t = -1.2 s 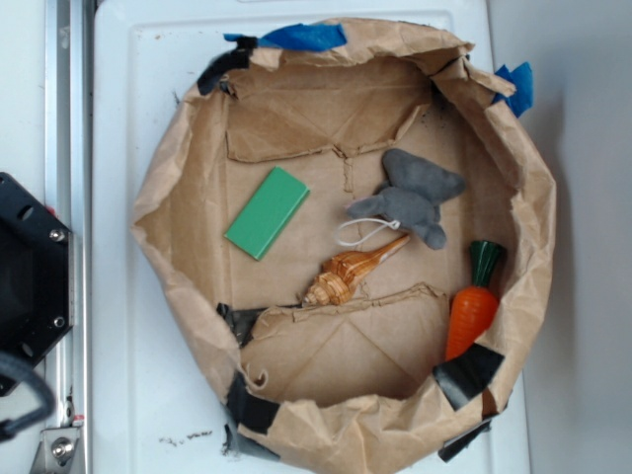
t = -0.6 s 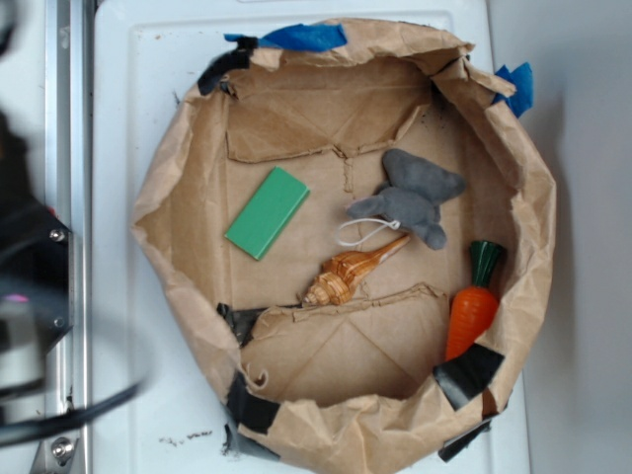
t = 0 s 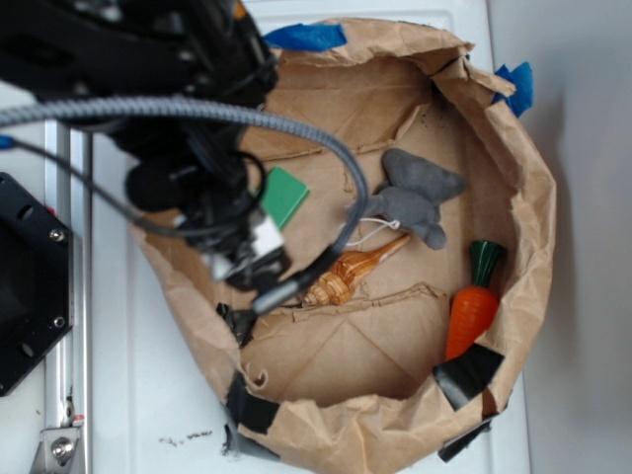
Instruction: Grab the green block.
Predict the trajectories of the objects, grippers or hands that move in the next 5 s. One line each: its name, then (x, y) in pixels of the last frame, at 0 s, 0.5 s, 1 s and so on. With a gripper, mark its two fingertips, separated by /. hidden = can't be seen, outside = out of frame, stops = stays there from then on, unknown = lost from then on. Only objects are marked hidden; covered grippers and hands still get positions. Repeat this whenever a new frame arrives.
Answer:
green block: (267, 213) (267, 213) (267, 213) (267, 213) (267, 213) (267, 213) (267, 213) (265, 216) (251, 226) stops
orange spiral seashell: (349, 272) (349, 272) (349, 272) (349, 272) (349, 272) (349, 272) (349, 272) (353, 274) (373, 286) stops
robot's right gripper: (200, 156)/(254, 273) (255, 157)/(319, 252) (272, 151)/(339, 240) (256, 166)/(326, 254) (298, 228)/(353, 322) (272, 225)/(333, 298) (268, 190)/(333, 255) (281, 188)/(332, 257) (287, 209)/(324, 281) (290, 217)/(325, 291) (287, 218)/(322, 291)

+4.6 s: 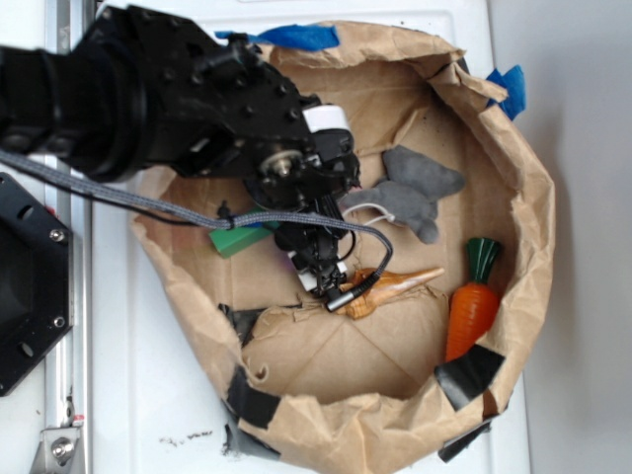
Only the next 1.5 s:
green block: (253, 229) (252, 229) (254, 232) (239, 231)
orange spiral seashell: (376, 290) (375, 285) (374, 279) (374, 277)
robot's right gripper: (289, 217)/(324, 291) (288, 219)/(322, 290) (297, 232)/(317, 272) (292, 228)/(312, 267)

